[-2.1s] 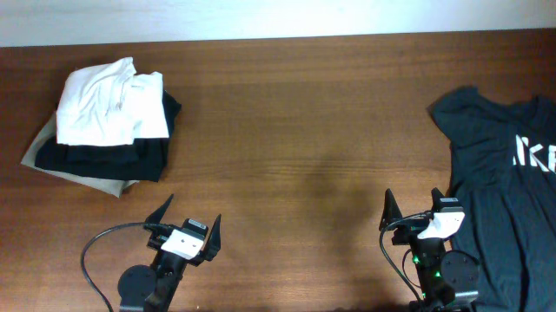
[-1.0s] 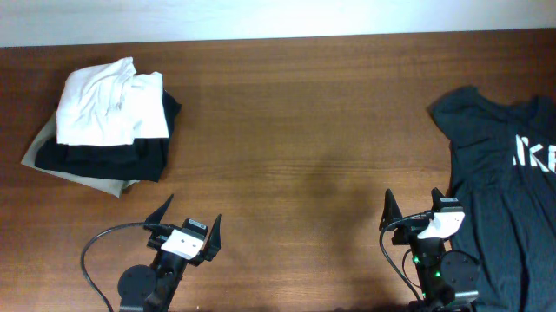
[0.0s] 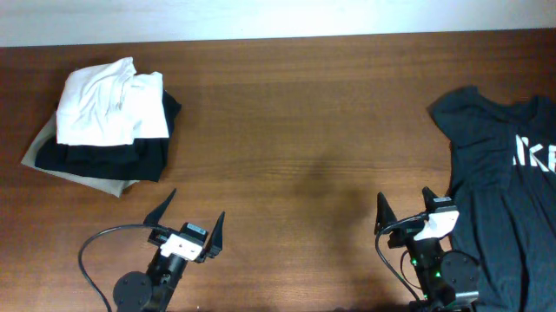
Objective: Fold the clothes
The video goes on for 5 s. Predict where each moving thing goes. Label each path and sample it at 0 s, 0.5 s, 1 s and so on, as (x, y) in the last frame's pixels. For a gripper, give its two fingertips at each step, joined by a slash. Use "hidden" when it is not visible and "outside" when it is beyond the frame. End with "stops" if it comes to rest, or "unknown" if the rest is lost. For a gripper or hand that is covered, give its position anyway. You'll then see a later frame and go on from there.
dark Nike T-shirt: (526, 208) (526, 208) (526, 208) (526, 208) (526, 208) (526, 208) (526, 208) (526, 208) (524, 207) (484, 203) (432, 203)
robot's left gripper: (176, 190)/(220, 211) (166, 157)/(212, 180) (184, 132)/(225, 148) (184, 135)/(225, 151) (187, 136)/(227, 151) (187, 136)/(227, 151) (187, 136)/(227, 151) (187, 136)/(227, 151) (187, 136)/(227, 151) (177, 123)/(221, 139) (167, 105)/(209, 120)
robot's right gripper: (382, 194)/(424, 189) (385, 188)/(430, 185) (387, 159)/(431, 164) (503, 123)/(529, 149) (500, 136)/(516, 153) (499, 139)/(511, 152) (503, 148)/(512, 156) (505, 154)/(516, 165) (499, 133)/(499, 133) (325, 126)/(325, 126) (316, 131)/(337, 130)

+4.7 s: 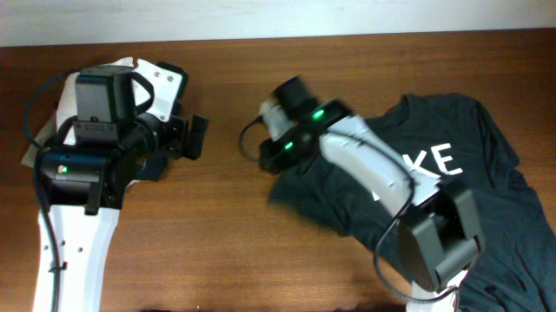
dark Nike T-shirt: (448, 202) (420, 204) (417, 202) (414, 200) (397, 192) (352, 179) (346, 179) (334, 175) (322, 169) (320, 167) (318, 165)
robot's left gripper: (153, 107)/(203, 122) (228, 117)/(260, 134) (296, 143)/(306, 151) (295, 147)/(305, 155) (251, 144)/(251, 144) (170, 114)/(184, 116) (231, 103)/(249, 112) (283, 115)/(291, 121) (206, 112)/(206, 112) (180, 58)/(191, 62) (186, 77)/(197, 81)
robot's right gripper: (260, 168)/(275, 161) (395, 101)/(420, 108) (437, 112)/(463, 125) (442, 118)/(470, 131) (440, 125)/(469, 138) (432, 122)/(463, 136) (395, 129)/(416, 138) (409, 126)/(436, 135) (413, 132)/(444, 142) (406, 169)/(425, 177) (427, 162)/(428, 162)

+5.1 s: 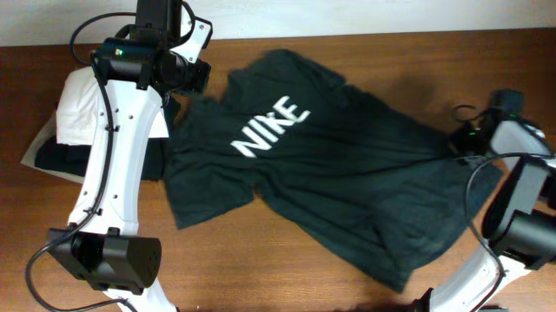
dark Nike T-shirt: (330, 166) (345, 161) (345, 161) (319, 151) (316, 148) (327, 149) (339, 150) (341, 150) (341, 150) (334, 154) (326, 157)
robot's left gripper: (186, 77)/(197, 81) (222, 70)/(238, 78) (271, 103)/(273, 105) (204, 89)/(205, 89) (179, 28)/(195, 33) (170, 30)/(196, 39) (178, 60)/(205, 71) (176, 156)/(201, 162) (200, 209)/(225, 211) (183, 234)/(183, 234) (163, 221)/(184, 219)
robot's right gripper: (456, 152)/(456, 152) (492, 76)/(504, 89) (450, 98)/(469, 109) (439, 139)/(461, 151) (427, 179)/(431, 182) (482, 124)/(482, 124) (526, 47)/(540, 63) (518, 78)/(535, 97) (462, 123)/(481, 141) (449, 160)/(472, 180) (450, 174)/(469, 192)

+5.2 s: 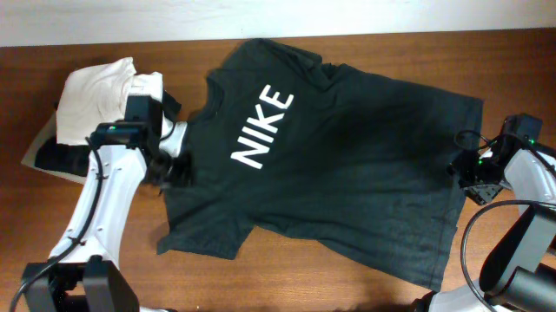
dark Nike T-shirt: (323, 159) (317, 158) (306, 157) (312, 156) (323, 155) (335, 154) stops
robot's left gripper: (182, 176)/(196, 176) (234, 129)/(238, 130) (192, 122)/(194, 122) (197, 84)/(209, 86) (180, 80)/(202, 84) (173, 111)/(198, 116) (157, 149)/(188, 153) (191, 232)/(212, 226) (212, 237)/(212, 237) (212, 217)/(212, 217) (212, 216)/(212, 216)
robot's right gripper: (445, 173)/(464, 192) (448, 154)/(469, 174) (452, 162)/(477, 181) (422, 171)/(443, 185) (461, 171)/(462, 171) (481, 151)/(494, 165) (479, 171)/(496, 192) (465, 212)/(481, 236) (450, 228)/(466, 252) (455, 261)/(469, 287) (460, 262)/(460, 262)

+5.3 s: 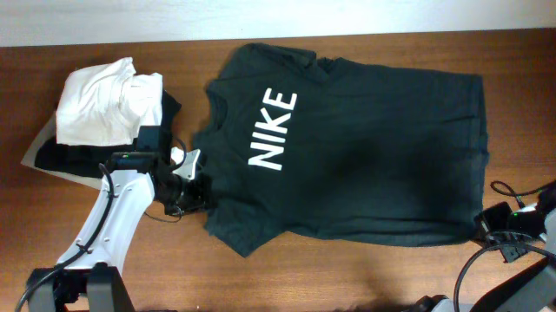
dark Nike T-shirt: (337, 150) (340, 125) (342, 116) (342, 116) (342, 116) (340, 114) (337, 114) (334, 114) (332, 114) (336, 122) (345, 144)
robot's left gripper: (216, 204)/(216, 204) (211, 160)/(211, 160) (215, 116)/(215, 116) (192, 125)/(223, 125) (211, 160)/(223, 161) (195, 114)/(195, 114) (194, 110)/(194, 110) (189, 130)/(189, 130) (184, 122)/(184, 122) stops
robot's right gripper: (470, 238)/(471, 238) (492, 195)/(492, 195) (496, 144)/(497, 145) (483, 138)/(494, 160) (467, 179)/(482, 201) (466, 180)/(482, 202) (457, 189)/(461, 193) (468, 233)/(468, 234) (453, 176)/(466, 195) (464, 173)/(479, 200) (465, 212)/(465, 212)

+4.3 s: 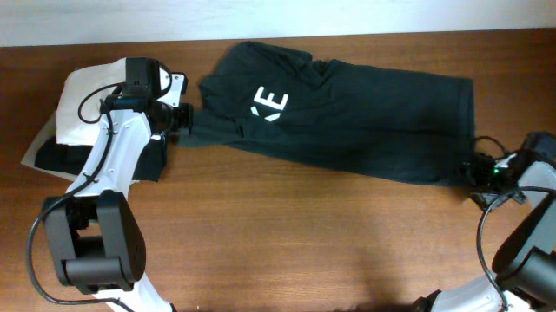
dark Nike T-shirt: (332, 114) (342, 135) (349, 154) stops
robot's left gripper: (184, 122)/(184, 122) (184, 121)/(184, 121) (181, 140)/(186, 140) (257, 157)/(272, 166) (260, 174)/(262, 175) (298, 124)/(298, 124) (271, 109)/(299, 128) (267, 125)/(267, 125) (223, 112)/(255, 128) (237, 144)/(237, 144) (204, 130)/(213, 133)
robot's right gripper: (454, 171)/(470, 195) (456, 176)/(461, 183) (484, 237)/(491, 245) (483, 198)/(495, 215) (482, 197)/(494, 214) (483, 196)/(495, 214) (482, 196)/(495, 214) (482, 196)/(495, 214) (483, 196)/(495, 213) (482, 196)/(495, 214) (475, 208)/(493, 231)

